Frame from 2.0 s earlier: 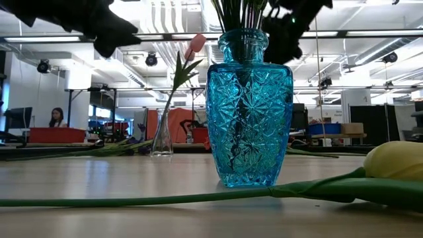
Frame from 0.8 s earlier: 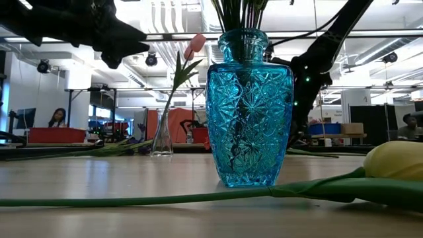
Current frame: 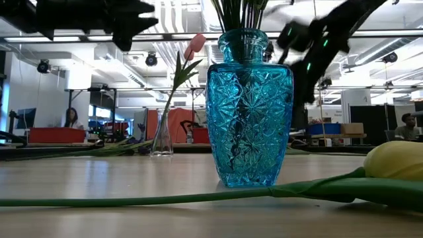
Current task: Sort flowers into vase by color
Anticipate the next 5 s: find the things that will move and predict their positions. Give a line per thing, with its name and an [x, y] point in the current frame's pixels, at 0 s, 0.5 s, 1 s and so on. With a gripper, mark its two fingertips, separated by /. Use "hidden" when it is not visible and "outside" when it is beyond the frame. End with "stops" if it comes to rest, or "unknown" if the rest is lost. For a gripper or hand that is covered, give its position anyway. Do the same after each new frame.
red flower with green stem: [292, 127] [294, 29] [288, 7] [269, 7] [258, 8] [257, 8] hidden [193, 7] hidden hidden [230, 13]
robot's left gripper: [157, 20]/[154, 10] outside outside outside outside outside outside outside outside outside outside
robot's right gripper: [278, 114]/[278, 114] [286, 28]/[286, 28] outside outside outside outside outside outside/[263, 7] outside/[265, 17] stops

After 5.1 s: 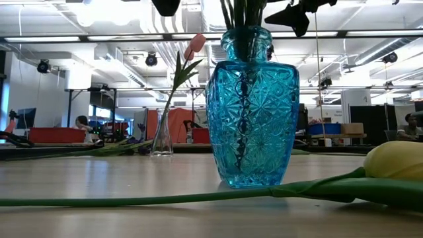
blue patterned glass vase: [252, 108] [247, 109] [236, 110] [232, 110] [228, 110] stops
red flower with green stem: [230, 13] [226, 16] [222, 20] [220, 28] [218, 35] [217, 45] [214, 51] stops
robot's left gripper: outside outside outside outside outside [233, 8]/outside [213, 20]/outside [168, 33]/[157, 8] [156, 10]/outside [153, 19]/[149, 11] [147, 6]/outside
robot's right gripper: [268, 1]/[266, 19] [270, 5]/[269, 22] [306, 52]/[292, 65] [306, 46]/[286, 64] [288, 72]/[272, 86] [294, 69]/[277, 84] [299, 78]/[292, 89] [304, 82]/[312, 87] [301, 118]/[310, 117] [288, 145]/[295, 142] [290, 149]/[292, 148]

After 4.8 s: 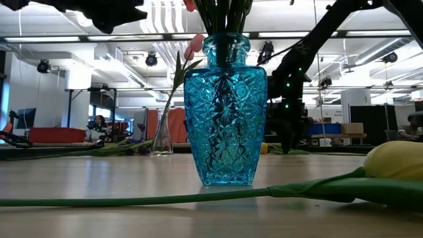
small yellow tulip: [308, 151] [309, 149] [272, 58] [254, 14] [243, 17] [243, 17] hidden [167, 19] [165, 37] [164, 57] [165, 69]
robot's left gripper: [146, 14]/[142, 4] outside outside outside outside outside outside outside [167, 14]/[167, 14] [170, 33]/[170, 33] [166, 40]/[169, 38]
robot's right gripper: [287, 149]/[292, 147] [292, 144]/[293, 144] [262, 45]/[262, 45] outside outside outside outside outside stops

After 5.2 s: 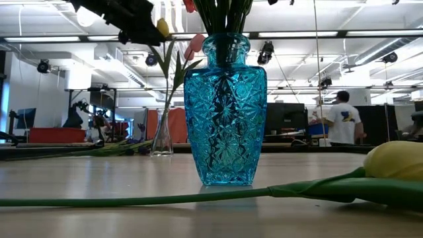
small yellow tulip: [165, 74] [165, 85] [172, 87] stops
purple flower with long stem: [89, 151] [89, 151] [89, 151] [89, 151] [89, 151] [89, 151] [91, 144] [100, 118] hidden hidden [185, 8]
robot's left gripper: [160, 44]/[164, 41] [143, 58]/[152, 54] [118, 75]/[129, 71] [113, 116]/[125, 118] [103, 143]/[114, 149] [102, 151]/[109, 155] [103, 150]/[104, 151] [119, 104]/[119, 104] outside outside outside

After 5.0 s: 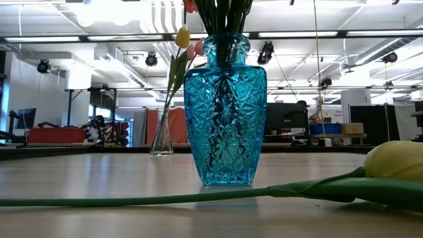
purple flower with long stem: [185, 8] [196, 10] hidden hidden hidden hidden hidden hidden hidden hidden hidden

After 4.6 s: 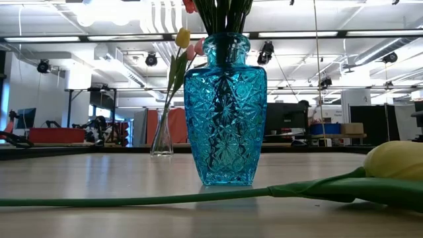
purple flower with long stem: hidden hidden hidden hidden [112, 12] [118, 12] [132, 13] [141, 15] [141, 19] [143, 22] [145, 23]
robot's right gripper: outside outside outside/[319, 7] [329, 42]/[316, 54] [316, 64]/[302, 76] [282, 81]/[274, 93] [263, 47]/[257, 72] [247, 47]/[241, 72] [234, 51]/[235, 71] [222, 48]/[223, 66] [222, 51]/[222, 63]

